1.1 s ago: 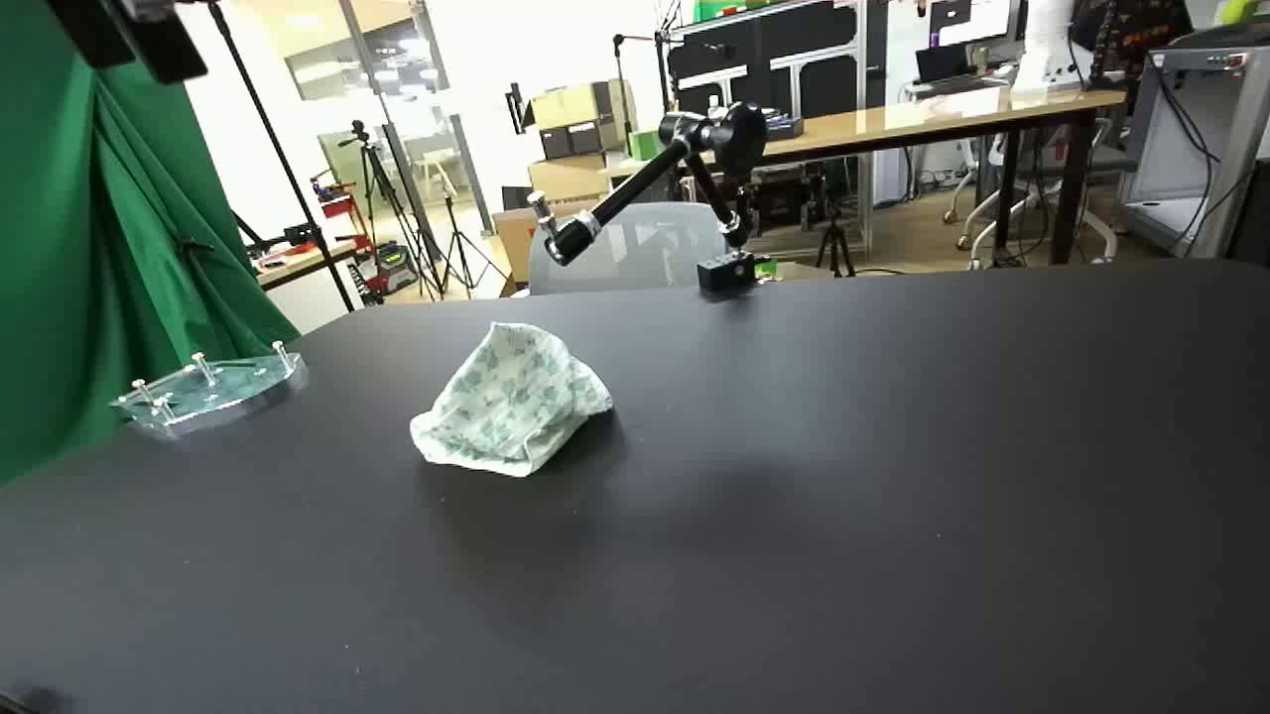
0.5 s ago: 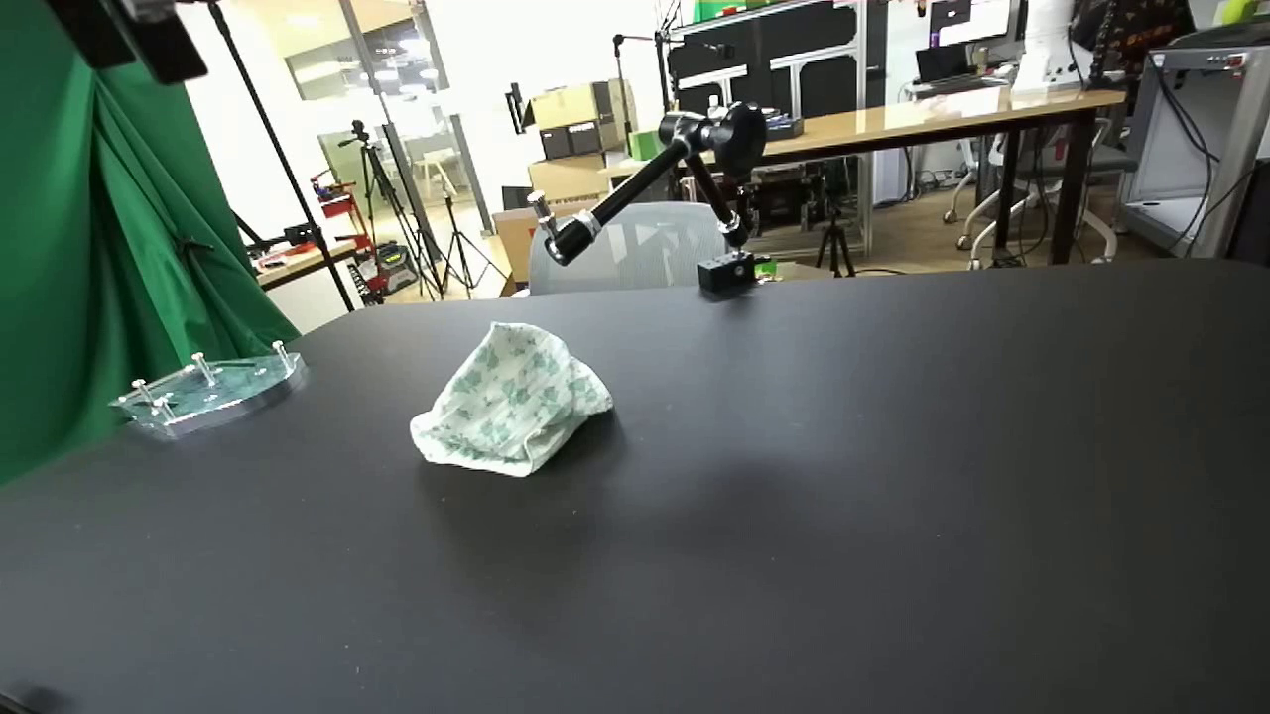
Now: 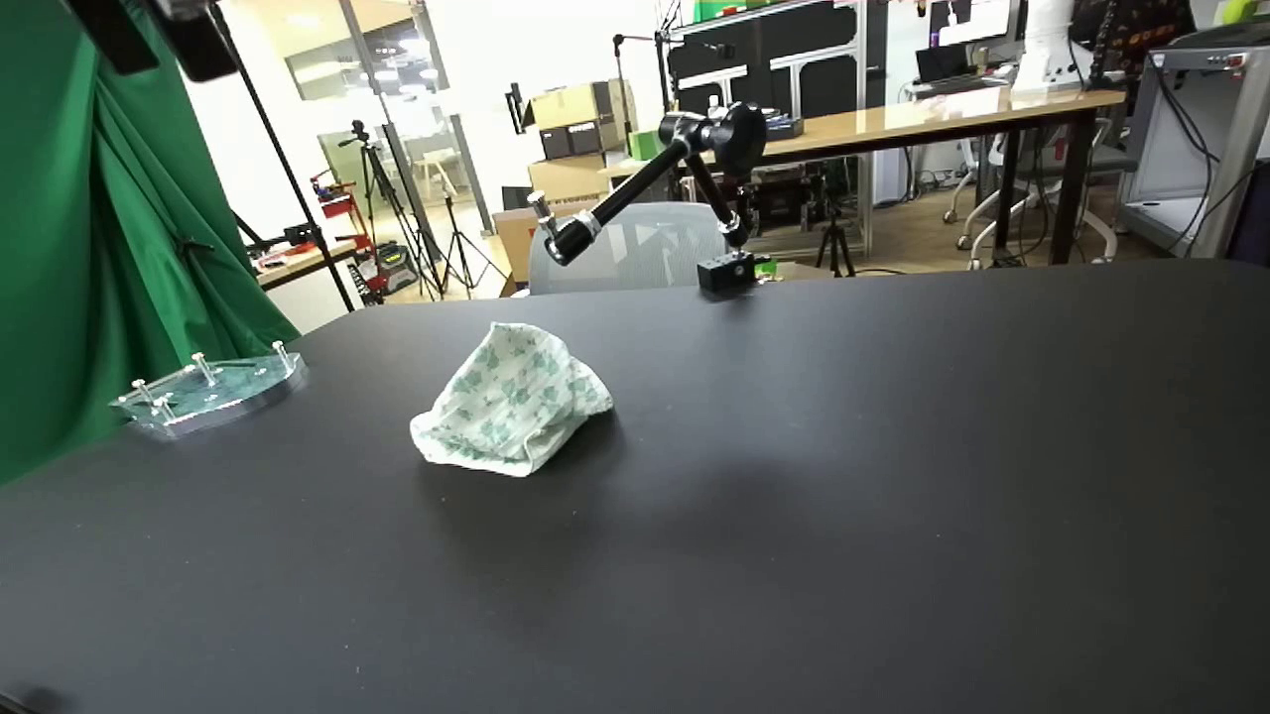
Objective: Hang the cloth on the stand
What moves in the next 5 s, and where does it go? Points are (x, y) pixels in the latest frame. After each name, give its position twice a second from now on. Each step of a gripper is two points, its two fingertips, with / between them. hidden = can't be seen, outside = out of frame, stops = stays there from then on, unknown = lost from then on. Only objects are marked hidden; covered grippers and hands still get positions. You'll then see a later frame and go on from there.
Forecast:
white cloth with green floral print: (510, 405) (510, 405) (510, 405) (510, 405) (510, 405) (510, 405) (508, 396) (488, 341) (479, 248) (535, 200) (553, 197)
gripper: (216, 70)/(143, 67) (392, 135)/(299, 155) (482, 237)/(385, 250) (520, 307)/(427, 315) (531, 336)/(440, 341) (522, 348)/(477, 350) (501, 342)/(499, 342) (457, 244)/(456, 244) (464, 127)/(462, 127) (530, 78)/(528, 79) (552, 71)/(551, 72)

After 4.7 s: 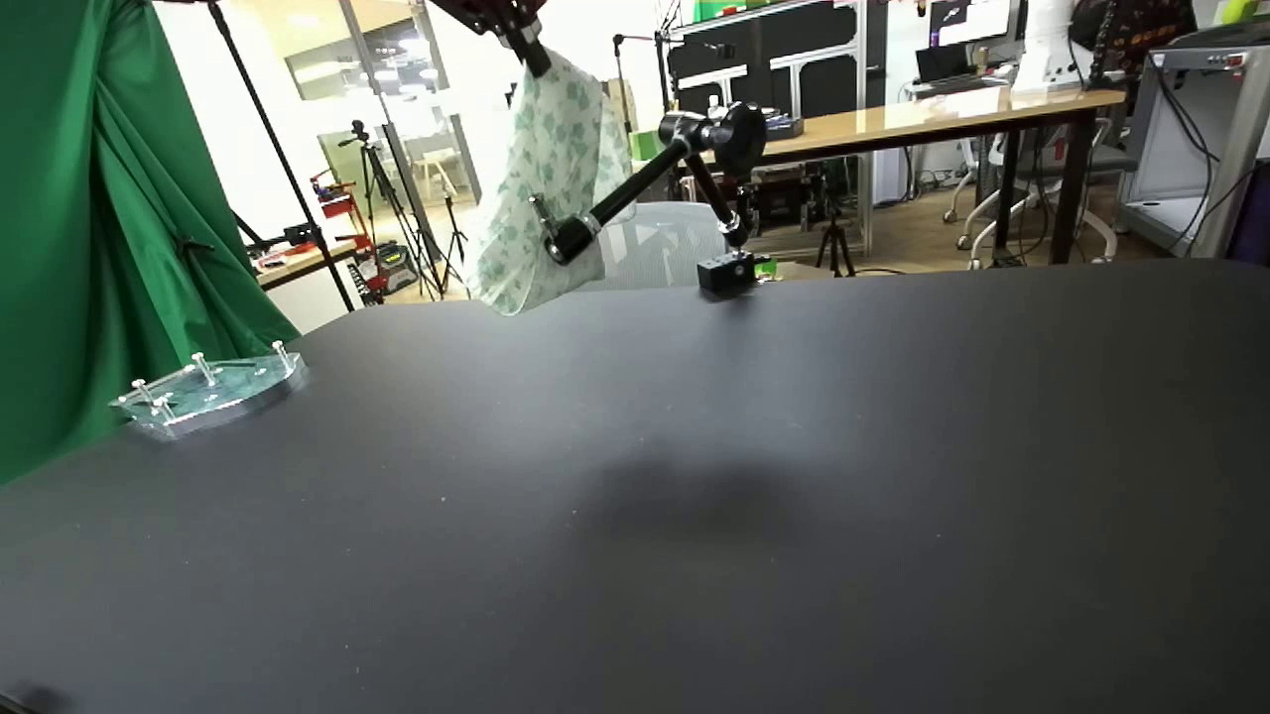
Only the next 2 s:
white cloth with green floral print: (550, 188) (555, 201) (560, 216) (564, 244) (568, 268)
gripper: (543, 74)/(542, 74) (551, 80)/(550, 81) (557, 146)/(555, 146) (564, 188)/(556, 187) (560, 185)/(521, 176)

